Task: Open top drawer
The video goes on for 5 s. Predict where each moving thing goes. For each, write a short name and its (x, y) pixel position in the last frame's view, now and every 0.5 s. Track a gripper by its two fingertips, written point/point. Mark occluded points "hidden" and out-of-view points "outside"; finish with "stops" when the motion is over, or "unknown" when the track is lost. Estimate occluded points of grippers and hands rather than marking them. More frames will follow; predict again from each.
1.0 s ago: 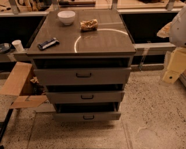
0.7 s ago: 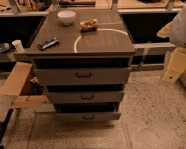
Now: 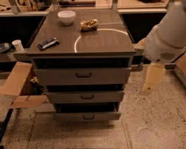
robot gripper with yellow fingers: (135, 47)/(144, 93) (119, 64)/(128, 105) (112, 69)/(122, 109) (110, 72)/(117, 108) (109, 70)/(116, 102) (109, 67)/(115, 97) (108, 66)/(115, 96) (107, 65)/(115, 94) (105, 65)/(114, 93) (105, 68)/(110, 88) (105, 72)/(108, 82)

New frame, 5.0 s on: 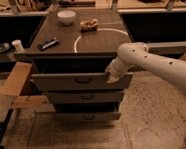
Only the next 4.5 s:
gray drawer with black handle: (82, 76) (82, 77) (82, 78) (82, 78) (82, 78) (82, 78) (82, 79) (82, 83) (82, 86) (82, 86)
robot gripper with yellow fingers: (105, 72)/(108, 82) (107, 76)/(109, 84) (108, 74)/(111, 87) (108, 69)/(114, 89) (108, 63)/(116, 92) (106, 71)/(116, 97) (104, 78)/(116, 101) (107, 85)/(114, 101) (109, 93)/(113, 102) (109, 92)/(112, 101)

